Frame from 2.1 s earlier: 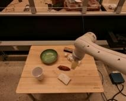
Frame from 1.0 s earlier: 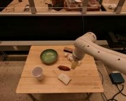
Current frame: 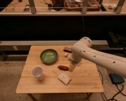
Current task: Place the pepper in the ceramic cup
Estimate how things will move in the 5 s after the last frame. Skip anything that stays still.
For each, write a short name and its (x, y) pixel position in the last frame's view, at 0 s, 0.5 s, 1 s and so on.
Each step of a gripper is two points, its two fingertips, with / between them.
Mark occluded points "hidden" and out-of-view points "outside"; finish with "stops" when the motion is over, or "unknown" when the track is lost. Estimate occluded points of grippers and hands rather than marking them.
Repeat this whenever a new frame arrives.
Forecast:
robot's right gripper: (70, 69)/(73, 56) (68, 70)/(72, 57) (66, 71)/(70, 58) (65, 71)/(69, 58) (65, 71)/(68, 58) (66, 70)/(66, 57) (64, 71)/(64, 58) (64, 71)/(64, 59) (63, 73)/(62, 61) (62, 74)/(60, 62) (63, 72)/(61, 60)

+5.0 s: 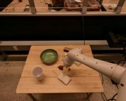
dark red pepper: (64, 68) (64, 68) (61, 66) (58, 65) (56, 63) (53, 61) (50, 59) (44, 59) (40, 61) stops
robot's right gripper: (63, 72)/(61, 60) (64, 71)/(62, 60) (66, 71)/(64, 60) (65, 71)/(63, 61) (62, 68)/(61, 64) (58, 65)/(57, 61) (51, 60)/(49, 55) (43, 59)/(43, 58) (41, 61)/(40, 59) (41, 60)/(41, 59) (40, 60)/(39, 59)

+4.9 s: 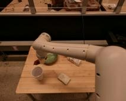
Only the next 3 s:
dark red pepper: (40, 61) (40, 62) (40, 62) (39, 65) (36, 68) (38, 68) (37, 67)
robot's right gripper: (41, 60)/(40, 58) (39, 61)/(39, 60) (40, 62)/(40, 61) (41, 64)/(40, 61) (35, 67)/(34, 65) (40, 70)/(36, 62) (40, 71)/(35, 60)

